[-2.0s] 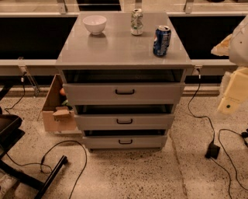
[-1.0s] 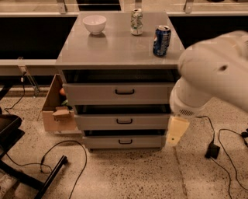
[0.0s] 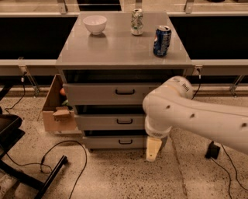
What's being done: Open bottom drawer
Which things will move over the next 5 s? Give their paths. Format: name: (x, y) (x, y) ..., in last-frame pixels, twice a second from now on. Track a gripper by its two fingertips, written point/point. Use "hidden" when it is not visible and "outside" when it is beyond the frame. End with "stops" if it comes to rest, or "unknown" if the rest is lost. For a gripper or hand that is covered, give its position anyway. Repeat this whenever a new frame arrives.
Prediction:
robot gripper with yellow fingers: (150, 161)/(153, 119) (148, 165)/(150, 126) (145, 170)/(146, 132) (144, 173)/(145, 137) (145, 170)/(147, 137) (147, 164)/(149, 134) (148, 160)/(150, 132) (147, 160)/(149, 133) (147, 159)/(149, 133) (146, 158)/(148, 133) (145, 155)/(147, 135)

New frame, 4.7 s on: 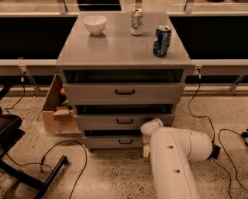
gray drawer with black handle: (125, 138) (125, 139) (125, 140) (125, 141) (125, 142) (125, 142) (125, 142) (125, 142) (125, 142) (125, 146) (126, 150)
robot gripper with yellow fingers: (145, 158)/(148, 133) (145, 154)/(147, 137) (145, 147)/(146, 143) (146, 147)/(147, 144) (146, 148)/(147, 145) (146, 150)/(147, 144) (144, 155)/(147, 140) (145, 159)/(148, 136) (146, 159)/(149, 140) (149, 161)/(151, 150) (152, 164)/(152, 161)

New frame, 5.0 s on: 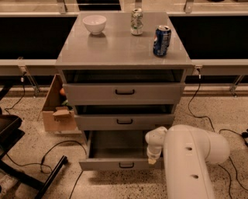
gray drawer with black handle: (126, 150) (126, 151) (126, 152) (126, 152) (126, 153) (126, 153) (126, 154) (126, 154) (126, 154) (126, 156) (126, 157)
robot gripper with yellow fingers: (152, 164)/(152, 161) (152, 165)/(153, 162) (153, 167)/(153, 164) (153, 168)/(154, 165) (153, 169)/(154, 166) (153, 175)/(155, 159) (152, 182)/(156, 153) (154, 188)/(158, 158) (155, 187)/(159, 164) (157, 183)/(159, 170) (158, 180)/(159, 176)

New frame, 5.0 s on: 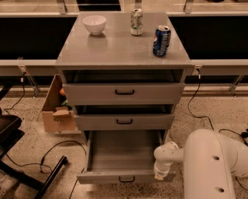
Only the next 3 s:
robot gripper with yellow fingers: (158, 180)/(159, 176) (158, 180)/(159, 176) (157, 188)/(159, 170) (155, 195)/(159, 163) (156, 194)/(160, 162) (167, 188)/(169, 155) (181, 181)/(181, 147)

